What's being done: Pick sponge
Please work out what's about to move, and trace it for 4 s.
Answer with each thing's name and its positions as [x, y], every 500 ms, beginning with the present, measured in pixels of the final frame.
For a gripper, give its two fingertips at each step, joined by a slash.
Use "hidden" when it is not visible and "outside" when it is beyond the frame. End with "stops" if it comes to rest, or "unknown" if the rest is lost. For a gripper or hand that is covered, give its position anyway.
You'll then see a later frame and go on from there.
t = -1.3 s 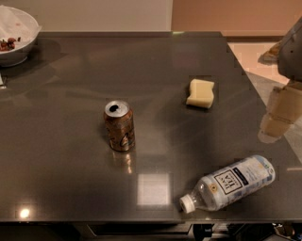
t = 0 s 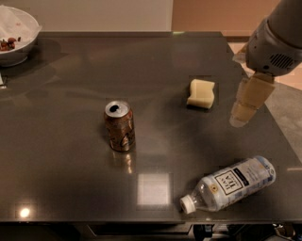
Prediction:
yellow sponge: [201, 94] [201, 94] [201, 94] [201, 94] [201, 94] [200, 94] [200, 92] [201, 89] [202, 78]
robot gripper: [236, 124]/[235, 58] [218, 116]/[226, 61] [205, 111]/[221, 65] [199, 113]/[216, 72] [197, 113]/[213, 76] [196, 111]/[211, 79] [199, 106]/[208, 84] [203, 100]/[208, 85] [208, 91]/[211, 77]

